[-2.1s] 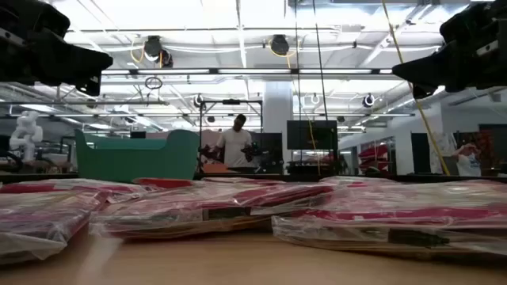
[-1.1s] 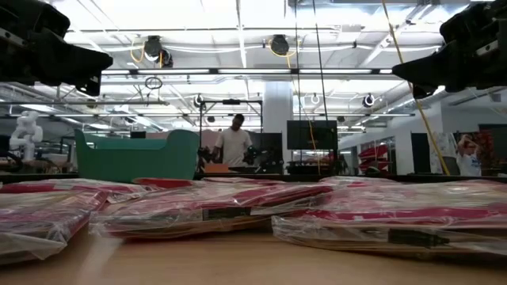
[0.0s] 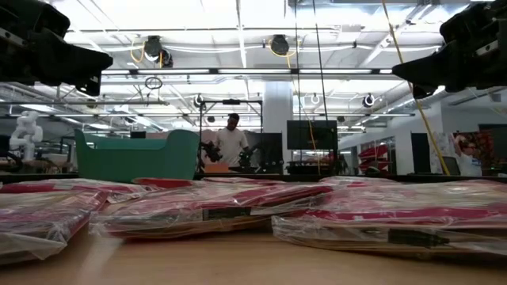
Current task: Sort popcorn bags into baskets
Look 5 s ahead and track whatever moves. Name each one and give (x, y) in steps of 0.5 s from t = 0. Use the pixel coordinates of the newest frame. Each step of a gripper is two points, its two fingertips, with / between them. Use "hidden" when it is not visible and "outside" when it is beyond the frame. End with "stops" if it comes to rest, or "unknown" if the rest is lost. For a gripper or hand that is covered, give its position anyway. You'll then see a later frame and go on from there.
robot's left gripper: (111, 61)/(107, 59) (111, 62)/(107, 59) (111, 61)/(107, 59) (111, 61)/(107, 59) (112, 60)/(108, 58) (112, 60)/(108, 57) (112, 51)/(109, 49) (106, 3)/outside outside outside outside
robot's right gripper: (395, 81)/(395, 81) (395, 81)/(395, 81) (395, 81)/(395, 81) (395, 81)/(395, 81) (395, 81)/(395, 81) (395, 78)/(395, 78) (395, 78)/(395, 78) (394, 77)/(394, 77) (394, 72)/(394, 72) (388, 72)/(388, 72) (384, 32)/(384, 32)

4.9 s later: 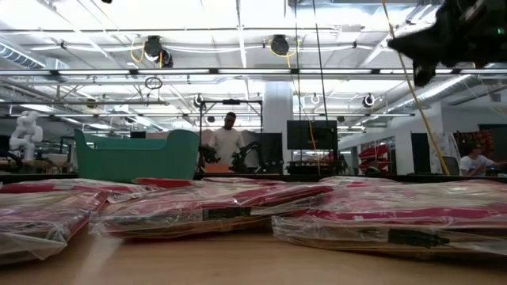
red popcorn bag: (75, 191) (75, 191) (75, 191) (75, 191) (75, 191) (98, 182) (136, 168) (174, 154) (196, 116) (199, 117) (200, 115)
robot's left gripper: outside outside (122, 62)/(120, 59) (51, 122)/(48, 120) (19, 171)/(9, 175) (25, 192)/(10, 203) (51, 188)/(51, 189) (133, 112)/(133, 112) (188, 64)/(188, 64) (188, 65)/(188, 65) (191, 60)/(191, 60)
robot's right gripper: (387, 43)/(387, 43) outside (319, 46)/(319, 46) (306, 86)/(306, 86) (297, 89)/(297, 89) (296, 90)/(296, 90) (296, 92)/(296, 92) (291, 84)/(291, 86) (248, 115)/(253, 115) (240, 117)/(248, 119) (228, 129)/(237, 133)

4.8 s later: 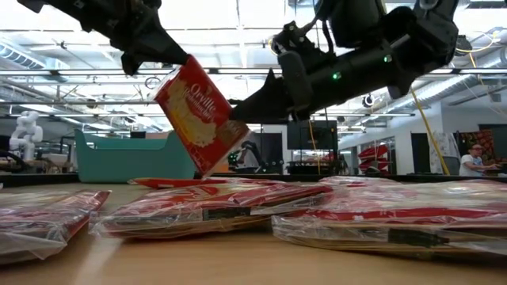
red popcorn bag: (200, 116) (199, 115) (215, 121) (245, 130) (262, 138) (261, 137) (250, 122) (193, 88) (164, 102) (141, 118) (141, 121)
robot's left gripper: (190, 61)/(190, 61) (192, 59)/(192, 59) (188, 67)/(190, 60) (206, 56)/(216, 40) (236, 89)/(240, 77) (239, 118)/(243, 115) (237, 104)/(237, 103) (178, 67)/(178, 66) (143, 73)/(144, 73) (134, 102)/(135, 102) (128, 108)/(129, 108)
robot's right gripper: (234, 119)/(241, 123) (229, 134)/(233, 135) (248, 135)/(248, 135) (287, 112)/(286, 113) (307, 136)/(307, 136) (300, 133)/(300, 133) (298, 129)/(298, 130) (286, 114)/(287, 114) (297, 125)/(298, 126) stops

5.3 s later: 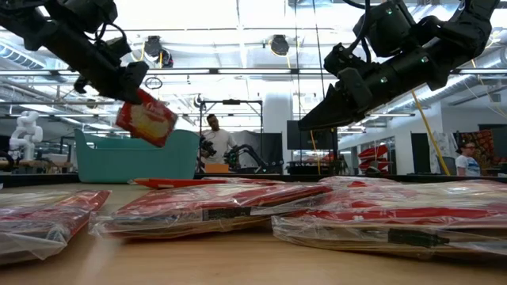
red popcorn bag: (147, 117) (148, 126) (149, 136) (151, 145) hidden hidden hidden hidden hidden hidden hidden
red popcorn bag: (246, 183) (246, 183) (246, 183) (246, 183) (246, 183) (246, 183) (254, 183) (273, 183) (293, 183) (312, 183) (323, 184)
robot's left gripper: (142, 102)/(143, 102) (153, 95)/(154, 94) (149, 131)/(151, 130) (144, 127)/(154, 124) (153, 117)/(165, 113) (172, 106)/(178, 103) (177, 90)/(182, 89) (190, 114)/(195, 114) (193, 120)/(198, 121) (197, 115)/(202, 116) (202, 108)/(208, 108)
robot's right gripper: (300, 126)/(302, 128) (300, 125)/(302, 127) (300, 125)/(302, 127) (300, 125)/(302, 127) (300, 125)/(302, 127) (297, 119)/(299, 123) (264, 130)/(269, 129) (262, 168)/(269, 164) (275, 194)/(279, 191) (343, 173)/(341, 171) (346, 172)/(354, 174)

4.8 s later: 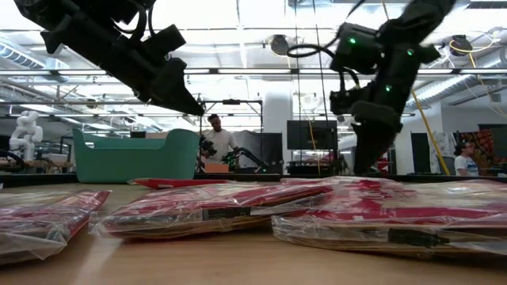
red popcorn bag: (323, 184) (318, 184) (293, 182) (278, 175) (262, 163) (255, 152) (252, 147) (233, 119) (192, 88) (155, 89) (142, 109)
robot's left gripper: (199, 112)/(204, 113) (206, 107)/(212, 107) (205, 109)/(211, 109) (206, 111)/(212, 110) (207, 125)/(216, 123) (214, 137)/(224, 135) (221, 135)/(222, 134) (206, 99)/(206, 99) (167, 67)/(167, 67) (139, 70)/(139, 70) (130, 88)/(131, 88)
robot's right gripper: (359, 169)/(362, 169) (335, 184)/(348, 188) (333, 186)/(334, 186) (322, 169)/(322, 169) (300, 148)/(300, 148) (287, 126)/(287, 126) (286, 124)/(286, 124) (298, 130)/(300, 127) (316, 150)/(318, 148) (315, 143)/(316, 143) (315, 143)/(316, 142)

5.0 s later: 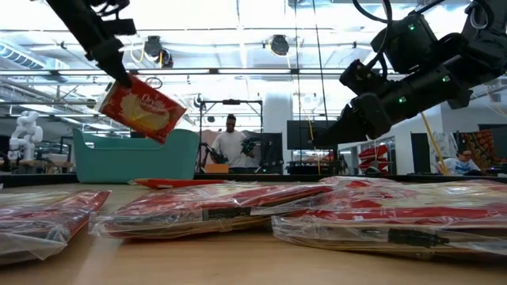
red popcorn bag: (142, 109) (133, 136) hidden hidden hidden hidden hidden hidden hidden hidden hidden
red popcorn bag: (180, 184) (180, 184) (180, 184) (180, 184) (180, 184) (180, 184) (180, 184) (180, 184) (180, 184) (189, 179) (202, 170)
robot's left gripper: (130, 88)/(131, 88) (135, 117)/(136, 117) (135, 127)/(138, 128) (144, 125)/(151, 126) (163, 108)/(167, 108) (146, 101)/(149, 100) (117, 163)/(121, 164) (112, 184)/(115, 187) (129, 185)/(132, 191) (142, 185)/(141, 188) (176, 146)/(176, 146)
robot's right gripper: (315, 143)/(316, 142) (314, 142)/(315, 142) (314, 142)/(315, 142) (314, 142)/(315, 142) (317, 145)/(319, 146) (335, 136)/(337, 136) (329, 123)/(330, 124) (321, 107)/(322, 110) (323, 110)/(323, 111) (321, 107)/(321, 108) (308, 97)/(309, 102)

